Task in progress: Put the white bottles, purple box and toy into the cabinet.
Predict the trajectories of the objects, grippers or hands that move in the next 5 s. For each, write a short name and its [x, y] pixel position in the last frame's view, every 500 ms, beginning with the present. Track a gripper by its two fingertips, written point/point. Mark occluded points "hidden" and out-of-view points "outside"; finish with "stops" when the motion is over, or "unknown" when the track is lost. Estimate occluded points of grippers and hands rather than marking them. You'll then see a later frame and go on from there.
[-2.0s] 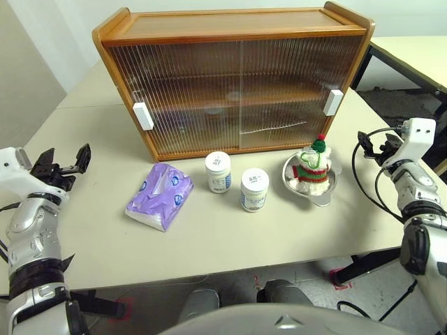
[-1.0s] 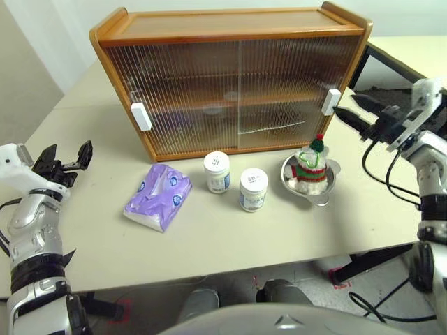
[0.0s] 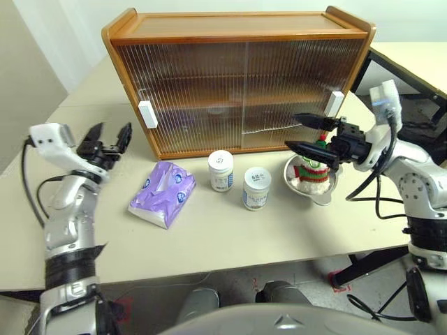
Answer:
ribbed glass sliding door: [189, 98] [191, 98] [192, 98] [194, 98] [214, 97] [237, 96] [253, 96] [266, 95] [280, 94] [282, 94] [284, 94]
left gripper: [102, 123]/[130, 123] [123, 121]/[138, 122] [132, 118]/[142, 119] [142, 116]/[146, 117] [161, 111]/[165, 112] [185, 107]/[188, 109] [197, 103]/[201, 106] [205, 99]/[209, 101] [213, 94]/[216, 97] [178, 106]/[189, 113] [152, 132]/[174, 147]
right gripper: [284, 142]/[293, 116] [280, 143]/[289, 117] [279, 142]/[288, 116] [279, 141]/[288, 116] [279, 141]/[289, 116] [279, 142]/[289, 116] [279, 141]/[289, 116] [279, 141]/[289, 116] [279, 140]/[289, 115] [277, 140]/[286, 115] [274, 140]/[282, 116]

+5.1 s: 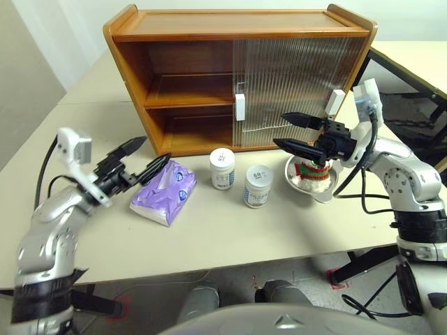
purple tissue pack: [161, 195] [161, 195] [161, 195] [161, 195] [161, 194] [165, 186] [175, 146] [168, 92] [173, 81] [177, 70] [186, 79]
left gripper: [147, 137]/[171, 154] [136, 169]/[160, 187] [131, 186]/[156, 202] [141, 188]/[165, 203] [142, 193]/[164, 205] [147, 191]/[152, 195] [157, 152]/[162, 157] [149, 101]/[156, 105] [159, 86]/[164, 89] [168, 70]/[172, 73] [170, 71]/[187, 73]

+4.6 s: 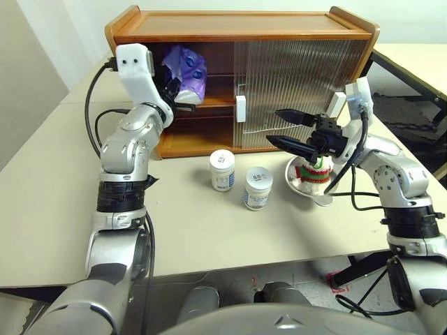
purple tissue pack: [183, 75] [187, 80] [189, 82] [190, 82] [188, 79] [186, 75] [187, 75] [187, 75] [184, 75] stops
left gripper: [174, 77]/[179, 80] [169, 69]/[189, 71] [170, 72]/[196, 75] [185, 91]/[198, 96] [185, 93]/[194, 95] [188, 93]/[192, 94] [187, 84]/[203, 91] [185, 102]/[206, 118] [182, 147]/[200, 169] [185, 168]/[202, 189] [197, 165]/[213, 184]

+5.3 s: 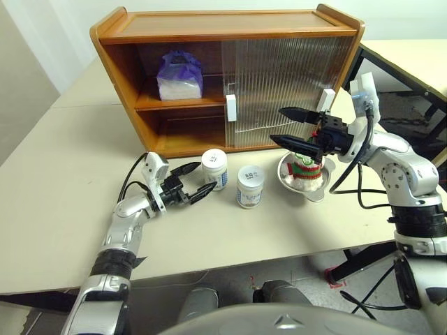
white bottle: [215, 170] [215, 169] [210, 163] [201, 149] [191, 135] [193, 132] [195, 128] [194, 128] [194, 128] [195, 128] [197, 128]
left gripper: [201, 163]/[217, 182] [207, 162]/[222, 180] [205, 160]/[220, 174] [195, 148]/[212, 159] [184, 135]/[205, 143] [184, 132]/[205, 138] [184, 129]/[205, 134] [180, 127]/[208, 131] [175, 131]/[201, 134] [170, 135]/[185, 138] [175, 132]/[180, 132]

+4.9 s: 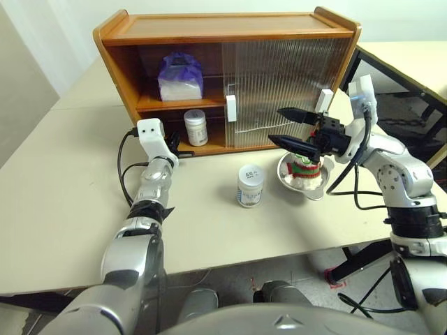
white bottle: [196, 128] [202, 127] [207, 126] [216, 125] stops
left gripper: [173, 132]/[178, 133] [182, 130]/[187, 131] [190, 128]/[195, 130] [199, 126]/[204, 128] [187, 127]/[202, 131] [186, 133]/[207, 142] [193, 140]/[214, 153] [207, 152]/[223, 172] [228, 166]/[238, 192] [240, 171]/[248, 198] [247, 172]/[254, 198]

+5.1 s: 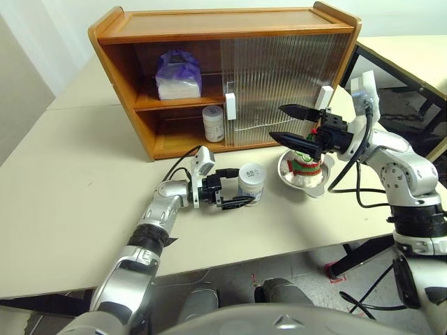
white bottle: [251, 185] [236, 176] [221, 167] [198, 147] [183, 133] [180, 127] [180, 127] [183, 127] [184, 127] [183, 128] [181, 128]
left gripper: [249, 172]/[255, 198] [233, 167]/[241, 189] [217, 163]/[228, 181] [189, 146]/[208, 155] [172, 134]/[194, 139] [168, 129]/[191, 131] [167, 129]/[193, 131] [171, 131]/[200, 134] [198, 126]/[225, 134] [247, 118]/[263, 127] [271, 117]/[275, 121]
right gripper: [269, 133]/[279, 107] [271, 139]/[281, 113] [273, 144]/[283, 120] [273, 145]/[283, 121] [273, 145]/[283, 121] [273, 145]/[283, 121] [273, 145]/[283, 121] [273, 146]/[283, 122] [274, 147]/[283, 124] [276, 148]/[286, 125] [277, 147]/[288, 124]

